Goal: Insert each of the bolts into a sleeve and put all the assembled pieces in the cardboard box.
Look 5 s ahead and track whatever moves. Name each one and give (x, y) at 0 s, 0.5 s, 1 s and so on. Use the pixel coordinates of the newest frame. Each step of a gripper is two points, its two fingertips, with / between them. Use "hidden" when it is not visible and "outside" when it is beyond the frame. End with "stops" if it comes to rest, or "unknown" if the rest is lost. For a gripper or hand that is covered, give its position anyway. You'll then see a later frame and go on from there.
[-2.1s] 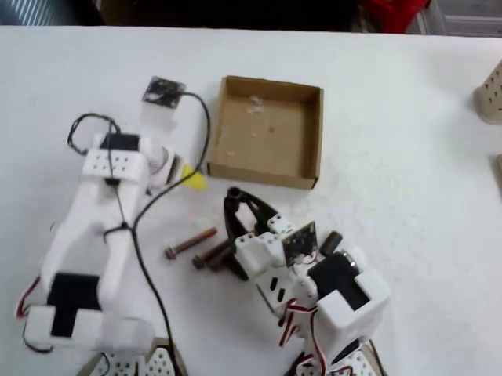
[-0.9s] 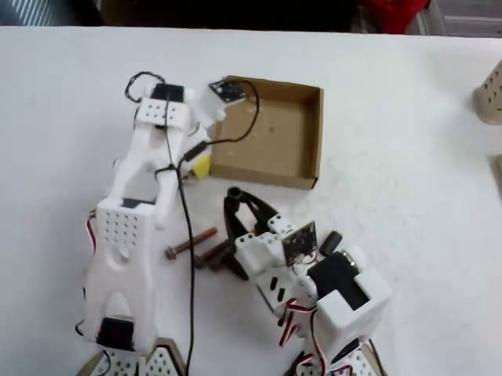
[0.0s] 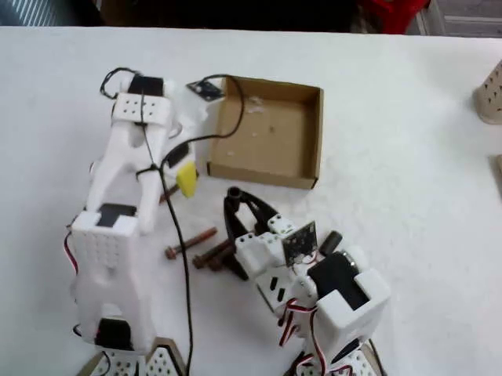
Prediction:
rusty bolt: (178, 187) (178, 187) hidden hidden hidden hidden (189, 134) (189, 125) (210, 152) (218, 158) (225, 163)
left gripper: (169, 179)/(190, 197) (179, 179)/(197, 196) (187, 176)/(195, 184) (182, 171)/(191, 176) (178, 165)/(187, 168) (173, 159)/(183, 161) (184, 128)/(199, 129) (182, 123)/(199, 121) (204, 151)/(220, 151) (211, 156)/(228, 157) (218, 161)/(235, 163)

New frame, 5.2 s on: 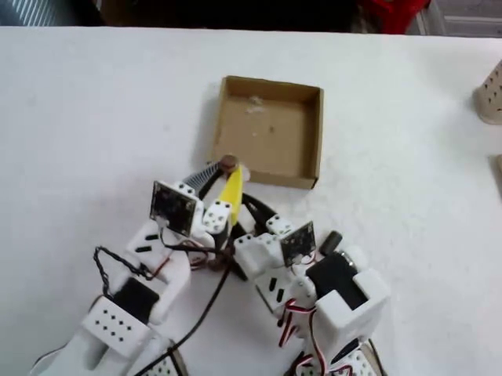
rusty bolt: (228, 165) (232, 178) (233, 183) (233, 183) (232, 189) (232, 192) (234, 192) (235, 192) (237, 191) (257, 172) (293, 145)
black sleeve: hidden hidden hidden hidden (232, 196) (232, 197) (233, 196) (234, 196) (236, 195) (257, 175) (292, 149)
left gripper: (220, 163)/(238, 165) (225, 173)/(242, 176) (227, 178)/(244, 180) (225, 176)/(249, 181) (215, 181)/(260, 195) (201, 184)/(257, 204) (177, 186)/(218, 198) (153, 187)/(179, 191) (132, 192)/(146, 191) (137, 221)/(149, 222) (141, 233)/(153, 235)
right gripper: (225, 201)/(240, 194) (226, 201)/(241, 194) (226, 201)/(241, 194) (225, 201)/(240, 194) (225, 201)/(240, 195) (225, 201)/(240, 195) (226, 201)/(242, 194) (227, 200)/(243, 194) (229, 199)/(244, 193) (249, 179)/(266, 175) (284, 152)/(301, 151)

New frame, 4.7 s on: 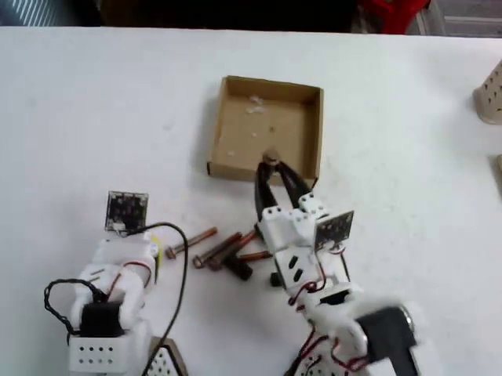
rusty bolt: (271, 159) (307, 136) (312, 119) (307, 121) (297, 138) (291, 142) (284, 146) (274, 149) (270, 151) (274, 149) (274, 149)
black sleeve: (270, 162) (307, 139) (313, 123) hidden hidden (290, 136) (282, 140) (270, 142) (267, 142) (271, 140) (271, 140)
right gripper: (262, 166)/(279, 164) (298, 142)/(316, 142) (304, 120)/(322, 119) (299, 118)/(316, 117) (288, 132)/(305, 129) (283, 136)/(300, 133) (283, 144)/(302, 140) (308, 162)/(323, 160) (328, 203)/(342, 203) (324, 256)/(341, 257) (320, 247)/(342, 251)

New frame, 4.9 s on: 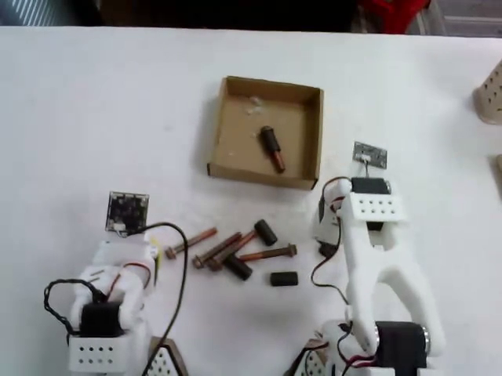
left gripper: (141, 233)/(153, 235) (141, 233)/(153, 235) (141, 233)/(153, 235) (141, 234)/(153, 235) (141, 234)/(153, 236) (141, 233)/(153, 235) (154, 236)/(166, 244) (168, 239)/(180, 253) (178, 242)/(190, 260) (175, 243)/(184, 261) (171, 245)/(179, 261)
right gripper: (322, 248)/(342, 251) (311, 240)/(340, 251) (312, 236)/(339, 245) (320, 236)/(336, 237) (313, 228)/(330, 224) stops

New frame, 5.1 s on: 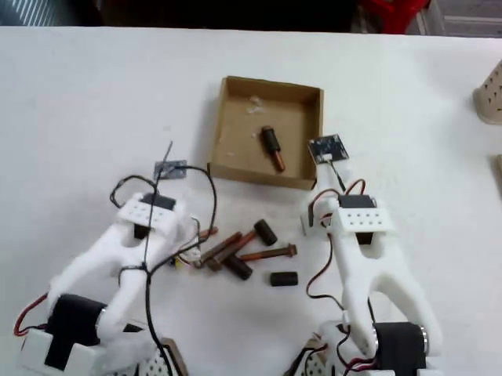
rusty bolt: (192, 239) (195, 209) (195, 204) (195, 204) (192, 205) (178, 208) (153, 201) (152, 194) (151, 189) stops
black sleeve: hidden hidden hidden hidden hidden hidden hidden hidden (286, 179) (238, 189) (237, 186)
left gripper: (170, 245)/(178, 262) (173, 206)/(189, 197) (172, 202)/(200, 189) (175, 205)/(202, 193) (172, 200)/(194, 187) (168, 198)/(181, 193) (144, 188)/(158, 184) (144, 181)/(158, 177) (144, 175)/(158, 171) stops
right gripper: (315, 230)/(332, 226) (315, 230)/(332, 226) (315, 230)/(332, 226) (315, 230)/(332, 226) (315, 230)/(332, 226) (313, 230)/(330, 226) (303, 228)/(320, 223) (290, 205)/(308, 201) (277, 183)/(296, 180) (230, 192)/(247, 185) (228, 188)/(246, 182)

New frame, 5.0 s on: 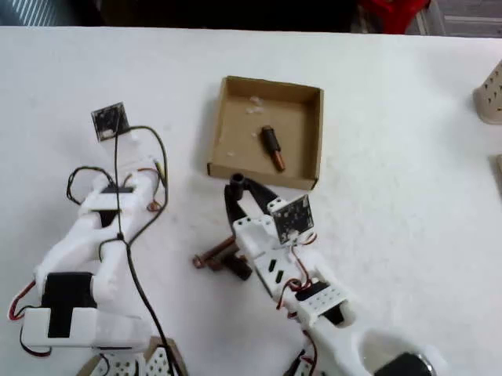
rusty bolt: (151, 189) (151, 189) (151, 185) (155, 174) (165, 160) (168, 139) (182, 144) (187, 153) (195, 149) (203, 145) (209, 142)
black sleeve: (237, 186) (234, 189) (235, 196) (235, 201) (235, 201) (235, 201) (235, 202) (235, 203) stops
left gripper: (144, 175)/(158, 171) (144, 175)/(158, 171) (143, 173)/(157, 169) (148, 166)/(162, 164) (158, 156)/(172, 154) (161, 140)/(176, 140) (174, 146)/(190, 146) (180, 156)/(196, 157) (187, 152)/(204, 153) (195, 148)/(212, 149) (202, 145)/(218, 146)
right gripper: (228, 188)/(246, 182) (226, 191)/(242, 185) (228, 199)/(244, 192) (227, 205)/(243, 199) (227, 205)/(243, 199) (227, 205)/(243, 199) (227, 205)/(243, 199) (227, 207)/(243, 201) stops

